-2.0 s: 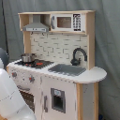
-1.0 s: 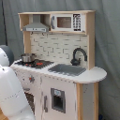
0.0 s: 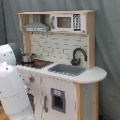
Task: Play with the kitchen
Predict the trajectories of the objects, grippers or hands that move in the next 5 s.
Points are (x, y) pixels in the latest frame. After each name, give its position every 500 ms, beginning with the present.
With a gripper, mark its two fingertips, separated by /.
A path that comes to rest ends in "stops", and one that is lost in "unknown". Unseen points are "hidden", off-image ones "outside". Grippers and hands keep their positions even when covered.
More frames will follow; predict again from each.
white robot gripper: (25, 87)/(22, 96) (27, 86)/(24, 95) (28, 86)/(25, 94) (28, 86)/(26, 94) (27, 85)/(26, 94) (27, 85)/(26, 94) (26, 85)/(25, 94) (26, 85)/(25, 94) stops

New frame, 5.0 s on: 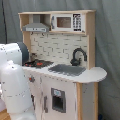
white robot gripper: (25, 85)/(25, 95) (25, 85)/(25, 95) (25, 85)/(25, 95) (26, 86)/(25, 96) (25, 86)/(25, 97) (25, 87)/(24, 99) (25, 87)/(24, 100) (27, 86)/(27, 98) (28, 86)/(28, 96) (28, 87)/(28, 93) (28, 89)/(28, 91)

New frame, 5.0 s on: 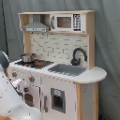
white toy oven door with window and gray handle: (25, 103) (23, 104) (20, 105) (17, 105) (16, 106) (15, 106) stops
white robot gripper: (28, 89)/(28, 91) (24, 90)/(24, 92) (20, 91)/(20, 93) (16, 91)/(16, 94) (13, 91)/(13, 94) (11, 91)/(11, 94) (11, 90)/(11, 95) (11, 88)/(11, 98) (10, 88)/(10, 99) (6, 89)/(6, 101) (3, 90)/(3, 101)

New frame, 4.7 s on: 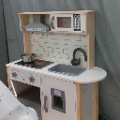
white robot gripper: (5, 90)/(5, 101) (2, 90)/(2, 102) outside outside outside outside outside outside outside (6, 62)/(7, 71) (11, 63)/(12, 72)

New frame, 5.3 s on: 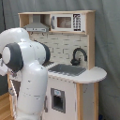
white robot gripper: (13, 63)/(15, 73) (16, 64)/(18, 75) (20, 64)/(22, 74) (24, 65)/(27, 75) (27, 67)/(30, 77) (29, 70)/(33, 79) (30, 71)/(34, 81) (31, 76)/(35, 86) (31, 80)/(34, 90) (28, 84)/(31, 95) (24, 88)/(26, 98)

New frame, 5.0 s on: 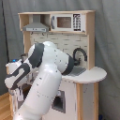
white toy oven door with window and gray handle: (15, 106) (12, 106) (10, 106) (7, 106) (5, 106) (4, 105) (3, 105) (2, 105) (1, 104) stops
white robot gripper: (24, 88)/(26, 98) (18, 90)/(19, 101) (13, 92)/(14, 103) (8, 93)/(9, 104) (4, 94)/(4, 104) (1, 94)/(2, 105) outside outside outside outside outside

